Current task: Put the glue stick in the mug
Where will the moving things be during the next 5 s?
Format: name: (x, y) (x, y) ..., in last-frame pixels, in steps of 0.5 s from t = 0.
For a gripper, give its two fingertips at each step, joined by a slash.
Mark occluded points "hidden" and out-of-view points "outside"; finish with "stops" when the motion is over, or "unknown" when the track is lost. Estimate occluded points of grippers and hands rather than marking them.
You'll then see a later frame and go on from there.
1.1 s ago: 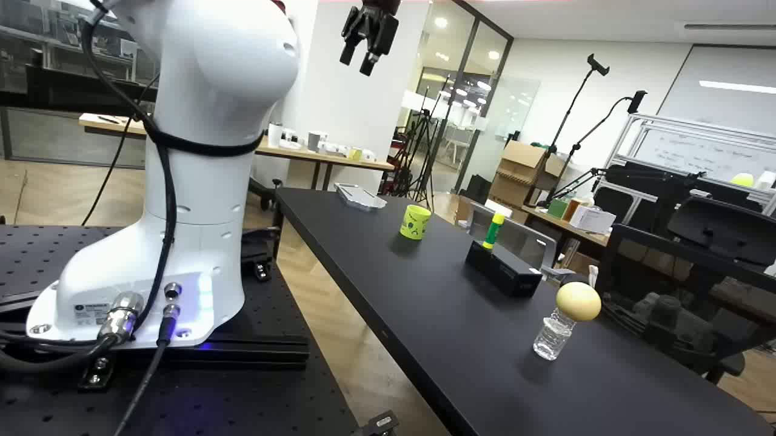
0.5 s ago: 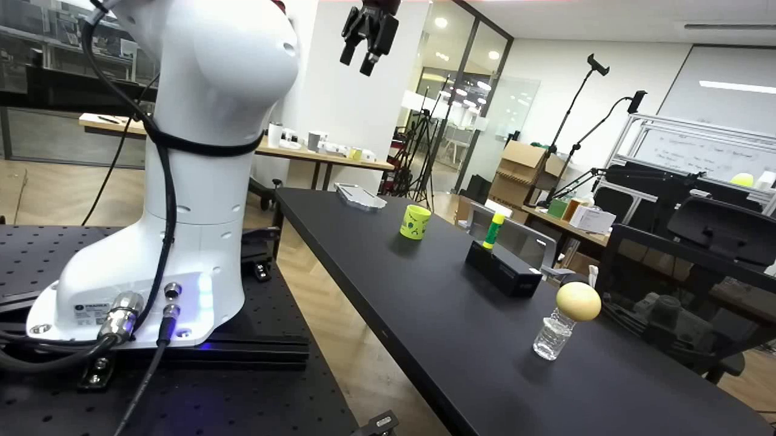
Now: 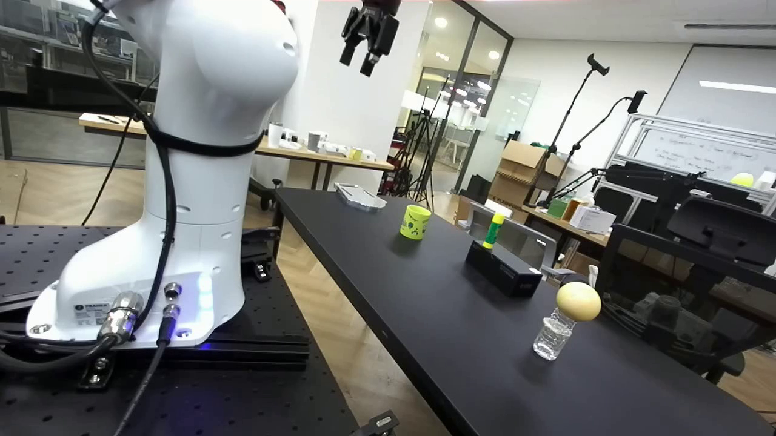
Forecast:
black robot gripper: (344, 63)/(365, 74) (365, 78)/(395, 94) (421, 103)/(457, 119) (456, 116)/(494, 130) (468, 131)/(506, 144) (476, 153)/(514, 165) (493, 175)/(530, 188) (494, 181)/(532, 194) (493, 186)/(530, 199) (488, 196)/(524, 208) (486, 205)/(520, 216)

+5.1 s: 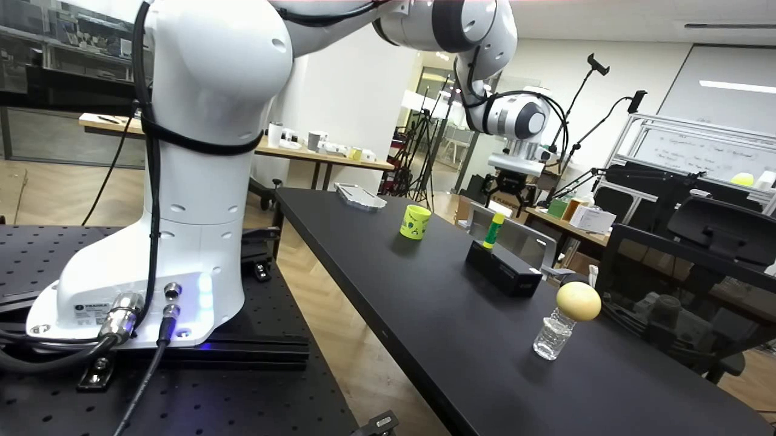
green and yellow glue stick: (493, 231) (487, 212) (481, 193) (474, 175) (460, 173) (445, 170) (436, 181) (427, 194) (420, 207) (416, 216) (415, 219)
black robot gripper: (485, 207)/(519, 218) (481, 191)/(508, 200) (478, 176)/(497, 182) (473, 161)/(485, 165) (458, 159)/(470, 162) (442, 156)/(455, 160) (434, 169)/(445, 172) (426, 182)/(437, 185) (418, 194)/(429, 198) (414, 202)/(428, 206) (416, 193)/(436, 199)

